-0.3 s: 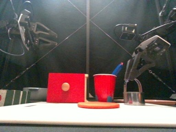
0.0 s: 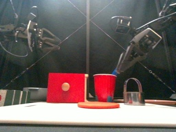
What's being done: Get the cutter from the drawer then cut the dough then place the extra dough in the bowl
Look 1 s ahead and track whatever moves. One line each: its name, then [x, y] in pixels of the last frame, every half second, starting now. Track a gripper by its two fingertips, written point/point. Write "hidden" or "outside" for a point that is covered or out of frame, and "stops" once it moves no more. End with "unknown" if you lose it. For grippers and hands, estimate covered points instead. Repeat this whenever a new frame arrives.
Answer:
left gripper: [59, 48]/[61, 41] [70, 63]/[74, 61] [66, 83]/[71, 81]
right gripper: [118, 73]/[116, 72] [95, 74]/[92, 72] [71, 82]/[70, 81]

